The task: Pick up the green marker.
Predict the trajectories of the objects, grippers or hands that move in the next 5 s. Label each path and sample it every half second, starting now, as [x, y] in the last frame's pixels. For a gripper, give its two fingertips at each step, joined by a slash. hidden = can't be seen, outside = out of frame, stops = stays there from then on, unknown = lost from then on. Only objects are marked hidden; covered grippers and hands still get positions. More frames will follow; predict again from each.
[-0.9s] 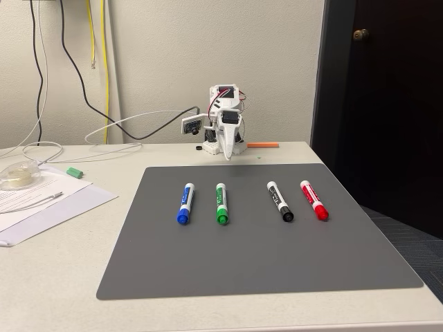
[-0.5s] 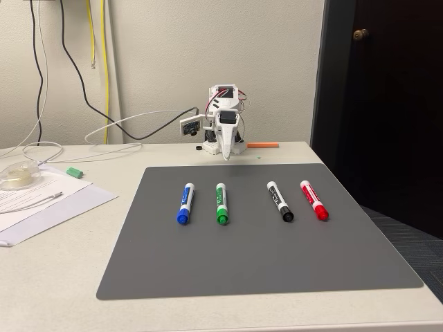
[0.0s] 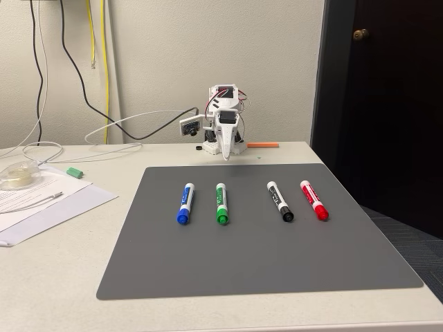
green marker: [221, 204] [221, 204] [221, 204] [221, 204] [221, 204] [221, 204] [221, 204] [221, 204] [219, 204] [226, 163] [232, 123]
white robot gripper: [226, 158]/[226, 160] [224, 153]/[224, 154] [219, 151]/[220, 151] [219, 165]/[222, 164] [218, 182]/[229, 182] [215, 195]/[234, 195] [212, 201]/[234, 202] [211, 206]/[232, 206] [214, 206]/[227, 206] [224, 166]/[233, 164] [235, 127]/[240, 122]

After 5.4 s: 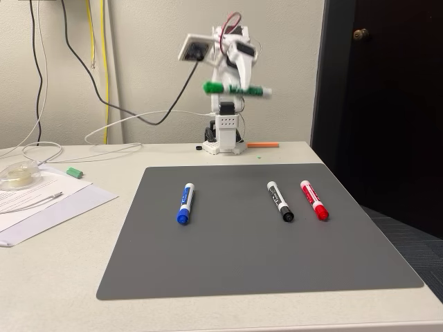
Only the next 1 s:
green marker: [237, 90] [224, 86] [217, 83]
white robot gripper: [243, 95]/[245, 89] [229, 92]/[230, 83] [220, 90]/[221, 80]

